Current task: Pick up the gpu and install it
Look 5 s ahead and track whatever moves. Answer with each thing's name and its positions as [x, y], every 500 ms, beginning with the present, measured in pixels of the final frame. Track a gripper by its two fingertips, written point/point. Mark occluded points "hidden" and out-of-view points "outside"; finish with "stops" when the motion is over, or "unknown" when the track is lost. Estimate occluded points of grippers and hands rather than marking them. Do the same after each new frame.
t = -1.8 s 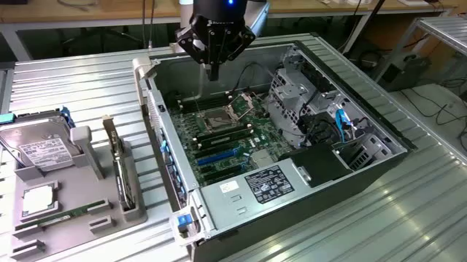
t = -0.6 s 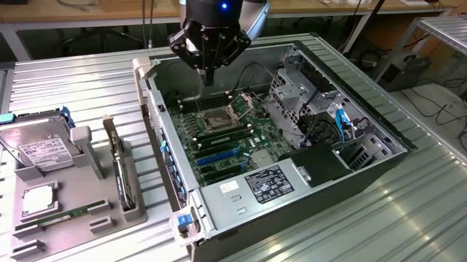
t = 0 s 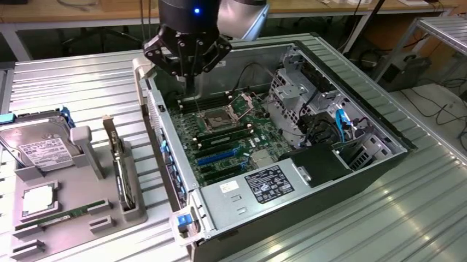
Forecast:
black two-finger gripper: [187, 93]/[192, 92] [166, 100]/[172, 99] [149, 107]/[155, 106] [135, 114]/[141, 112] [117, 121]/[123, 120] [104, 128]/[110, 126] [96, 132]/[102, 131] [96, 132]/[102, 131] [95, 133]/[103, 131] [91, 134]/[108, 130] [89, 137]/[111, 133]

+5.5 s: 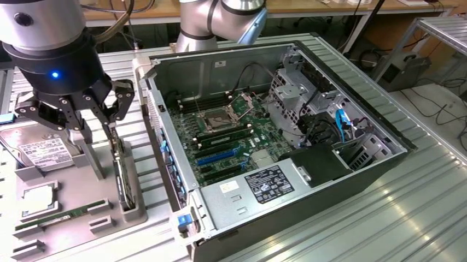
black two-finger gripper: [88, 143]/[113, 138] [90, 147]/[114, 142] [92, 151]/[116, 146] [93, 155]/[117, 150] [96, 159]/[119, 154] [100, 163]/[121, 159] [102, 167]/[124, 163] [104, 169]/[125, 165] [105, 171]/[126, 167] [106, 174]/[126, 169] [107, 176]/[127, 171]

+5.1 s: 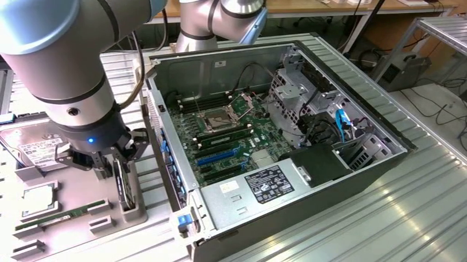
graphics card with metal bracket: [120, 170] [120, 170] [120, 170] [120, 170] [120, 170] [120, 170] [118, 168] [117, 165] [115, 162] [114, 159] [116, 148]
black two-finger gripper: [107, 176]/[128, 172] [108, 177]/[128, 173] [109, 178]/[128, 174] [111, 178]/[126, 174] [113, 178]/[125, 175] [113, 178]/[125, 175] [112, 175]/[124, 172] [110, 171]/[123, 168] [108, 168]/[122, 164] [107, 164]/[120, 161] [109, 154]/[123, 150]

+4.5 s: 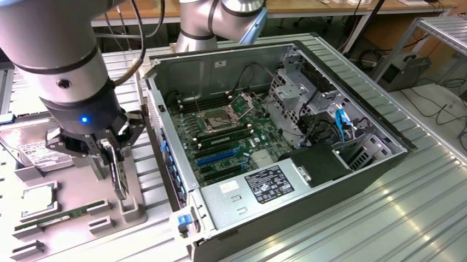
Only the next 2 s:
graphics card with metal bracket: [114, 159] [116, 148] [119, 138] [121, 128] [124, 118]
black two-finger gripper: [107, 164]/[120, 161] [109, 154]/[123, 150] [111, 143]/[126, 140] [113, 133]/[129, 129] [115, 122]/[132, 119]

